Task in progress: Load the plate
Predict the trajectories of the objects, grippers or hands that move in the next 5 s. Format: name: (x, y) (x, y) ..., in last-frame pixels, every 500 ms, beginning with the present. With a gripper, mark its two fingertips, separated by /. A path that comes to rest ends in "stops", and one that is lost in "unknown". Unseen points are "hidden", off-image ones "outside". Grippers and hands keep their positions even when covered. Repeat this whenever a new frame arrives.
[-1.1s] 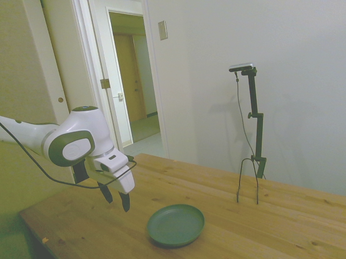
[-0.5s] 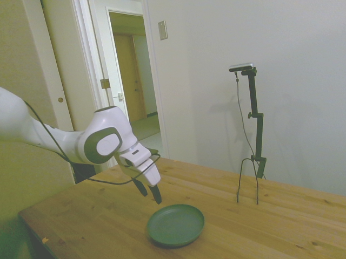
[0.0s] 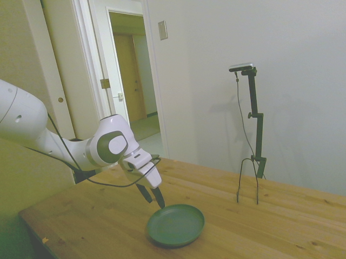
green plate: (176, 226) (176, 226) (176, 226) (176, 226) (173, 227) (170, 228) (167, 224) (164, 198) (161, 172) (202, 164) (209, 160)
gripper: (162, 205)/(151, 200) (159, 208)/(148, 205) (163, 216)/(153, 212) (164, 219)/(154, 214) (160, 219)/(155, 216) (158, 216)/(157, 216) (155, 208)/(155, 208) (151, 172)/(151, 172) (154, 149)/(154, 149) (193, 142)/(193, 142) (199, 139)/(199, 139)

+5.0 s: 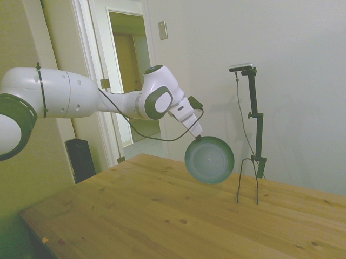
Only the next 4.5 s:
green plate: (209, 160) (230, 152) (242, 155) (247, 160) (251, 166) (254, 162) (255, 164) (254, 165) (249, 167) (245, 171)
gripper: (199, 139)/(199, 139) (215, 132)/(215, 132) (228, 136)/(228, 136) (232, 138)/(232, 138) (236, 145)/(236, 145) (238, 142)/(238, 142) (239, 144)/(239, 144) (241, 143)/(241, 143) (241, 144)/(239, 141) (241, 139)/(233, 130)

